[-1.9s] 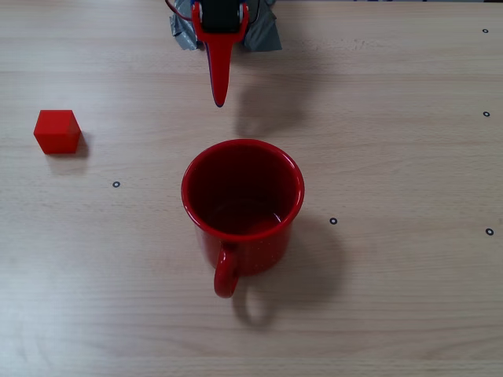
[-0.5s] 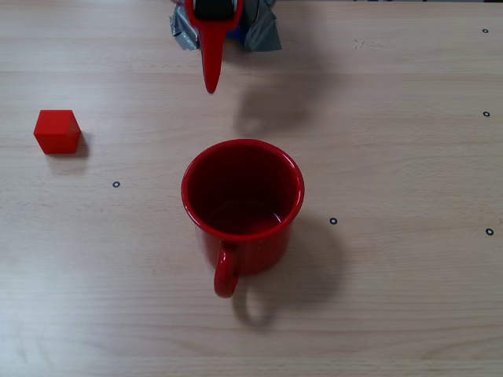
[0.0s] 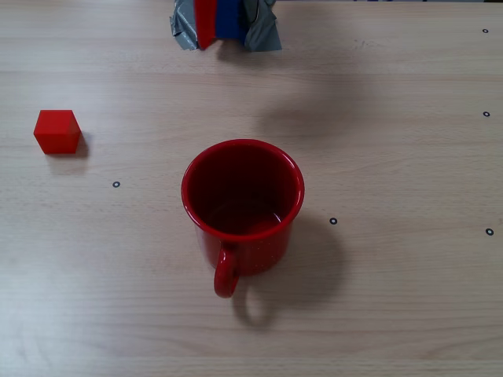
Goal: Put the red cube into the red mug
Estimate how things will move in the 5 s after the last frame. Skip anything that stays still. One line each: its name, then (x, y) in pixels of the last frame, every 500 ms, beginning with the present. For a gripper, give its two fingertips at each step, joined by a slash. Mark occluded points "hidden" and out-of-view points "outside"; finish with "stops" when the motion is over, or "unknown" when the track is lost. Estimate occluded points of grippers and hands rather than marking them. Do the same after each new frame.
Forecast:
robot gripper: (203, 48)/(204, 48) (170, 18)/(172, 18) (105, 26)/(108, 25) (44, 44)/(48, 43) (31, 63)/(35, 61) (38, 96)/(45, 74) (16, 130)/(44, 76) (17, 155)/(50, 98) (25, 164)/(56, 107) (33, 173)/(62, 117) (44, 175)/(66, 124)

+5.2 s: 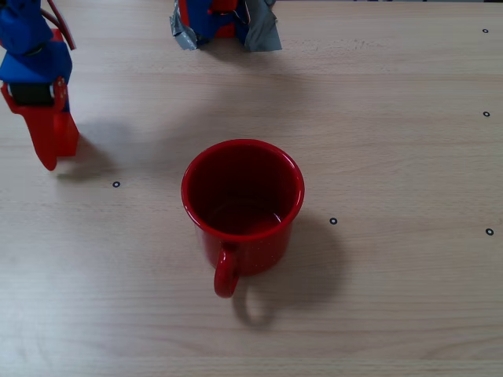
red cube: (56, 134) (57, 129) (48, 104) (97, 72) (146, 40) (190, 24) (210, 76) (231, 127) (245, 168) (243, 185) (248, 232)
robot gripper: (51, 169)/(67, 124) (58, 154)/(66, 122) (46, 130)/(57, 97) (95, 99)/(104, 65) (144, 68)/(152, 33) (188, 54)/(194, 18) (211, 107)/(214, 69) (234, 159)/(233, 120) (250, 201)/(247, 160) (246, 216)/(243, 173) (231, 248)/(229, 178)

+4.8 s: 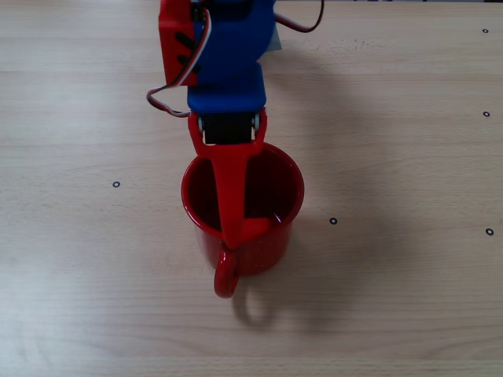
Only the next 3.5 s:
robot gripper: (233, 247)/(230, 177) (229, 246)/(227, 176) (226, 186)/(225, 150) (197, 98)/(198, 89) (203, 71)/(202, 72) (226, 110)/(224, 110) (228, 106)/(226, 106) (228, 106)/(226, 106)

